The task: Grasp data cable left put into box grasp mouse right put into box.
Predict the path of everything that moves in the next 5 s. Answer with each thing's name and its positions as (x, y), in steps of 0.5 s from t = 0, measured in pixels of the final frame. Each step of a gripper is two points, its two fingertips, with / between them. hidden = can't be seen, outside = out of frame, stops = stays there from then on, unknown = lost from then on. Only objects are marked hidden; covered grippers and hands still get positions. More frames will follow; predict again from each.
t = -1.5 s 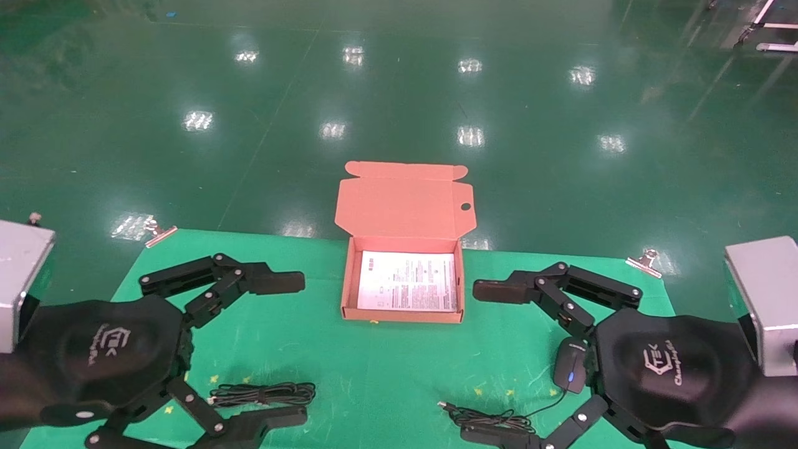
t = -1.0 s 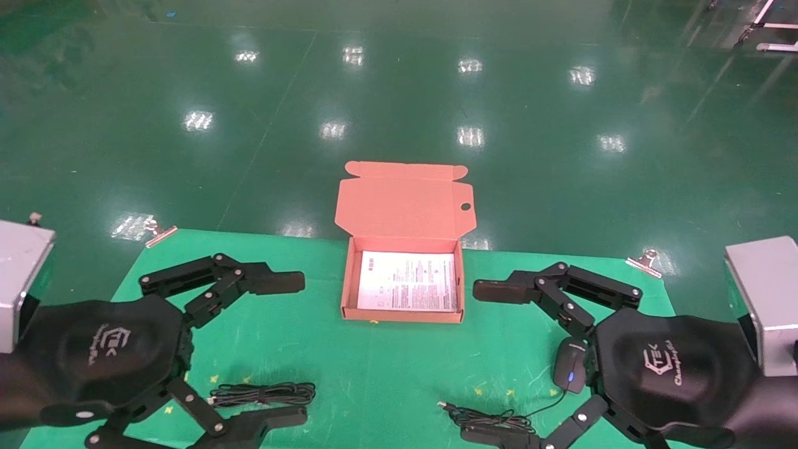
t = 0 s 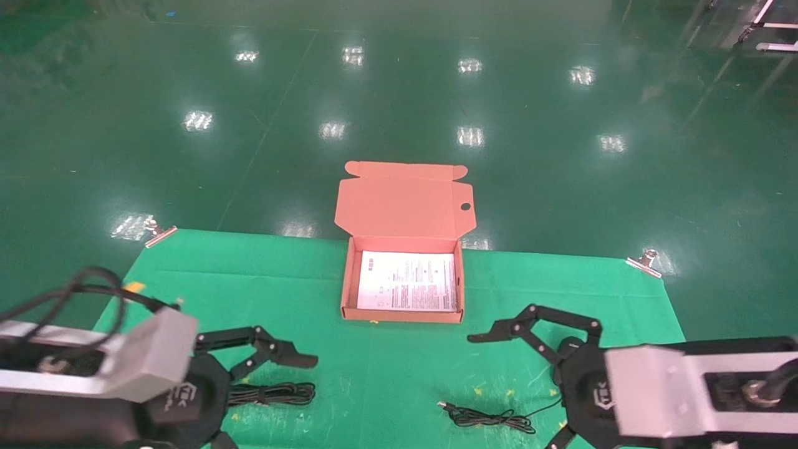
black coiled data cable: (262, 394) (262, 394) (262, 394) (262, 394) (262, 394) (262, 394) (262, 394) (262, 394) (263, 392) (251, 346) (250, 287)
black wired mouse: (571, 364) (571, 364) (571, 364) (571, 364) (571, 364) (571, 364) (571, 364) (571, 364) (571, 364) (572, 342) (544, 303)
robot's left gripper: outside/(311, 375) outside/(297, 404) outside/(275, 399) (254, 438)/(266, 383) (257, 431)/(260, 380) (255, 424)/(257, 375) (256, 420)/(258, 376) (258, 415)/(259, 382) (260, 406)/(261, 392) (258, 394)/(259, 388) (247, 286)/(247, 280)
robot's right gripper: outside/(478, 358) outside/(495, 379) (547, 446)/(515, 390) outside/(516, 396) outside/(511, 401) outside/(509, 401) outside/(509, 401) (520, 446)/(509, 406) (514, 435)/(510, 417) (514, 418)/(513, 412) (512, 258)/(512, 255)

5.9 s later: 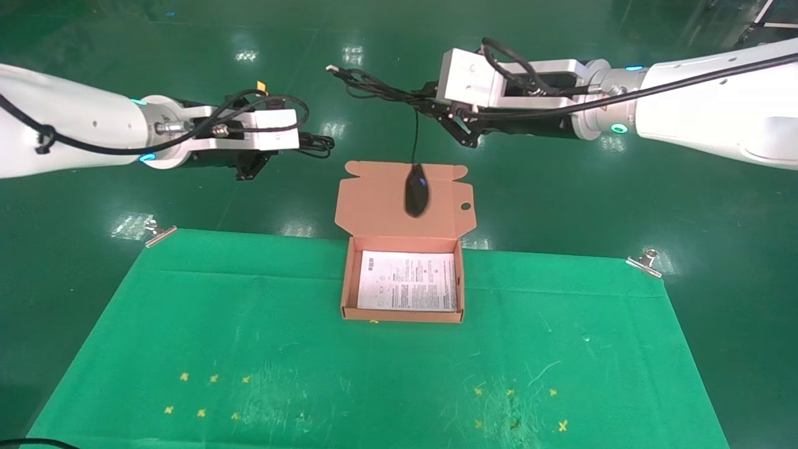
black coiled data cable: (279, 142) (271, 155) (255, 182) (239, 197) (236, 200) (236, 200) (260, 213) (325, 233) (378, 253) (396, 260) (407, 264)
black wired mouse: (416, 190) (401, 194) (401, 234) (399, 264) (379, 282) (382, 290) (391, 290) stops
robot's left gripper: (269, 154)/(268, 148) (259, 170)/(258, 164) (238, 197)/(237, 191) (223, 210)/(222, 204) (223, 210)/(222, 204) (223, 210)/(222, 204) (234, 215)/(233, 209) (311, 240)/(311, 234) (375, 255)/(376, 251) (398, 264)/(399, 259) (398, 265)/(399, 255)
robot's right gripper: (415, 110)/(415, 106) (408, 137)/(408, 133) (399, 177)/(399, 173) (388, 210)/(388, 206) (392, 235)/(393, 232) (414, 256)/(415, 253) (421, 262)/(421, 258) (460, 257)/(463, 238) (529, 253)/(538, 213) (554, 259)/(568, 210) (556, 260)/(570, 211)

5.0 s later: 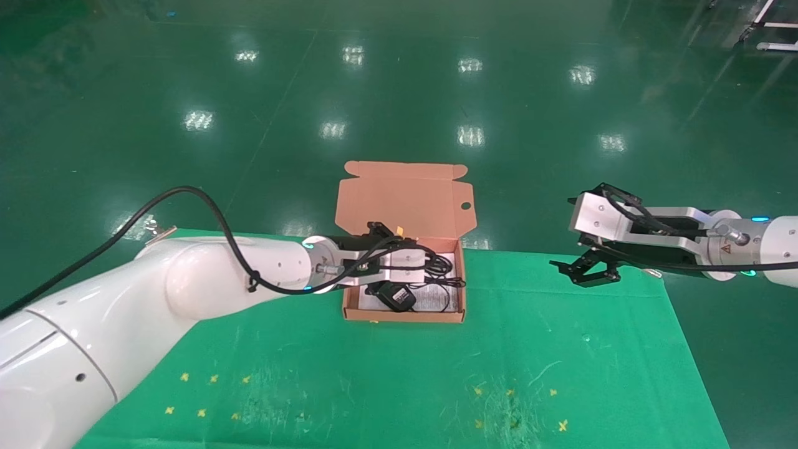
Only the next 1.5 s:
robot's left gripper: (398, 265)/(399, 255) (385, 225)/(385, 199) (380, 231)/(373, 188) (383, 266)/(369, 220)
robot's right gripper: (556, 260)/(570, 211) (565, 234)/(581, 183) (558, 238)/(574, 186) (527, 268)/(545, 215)

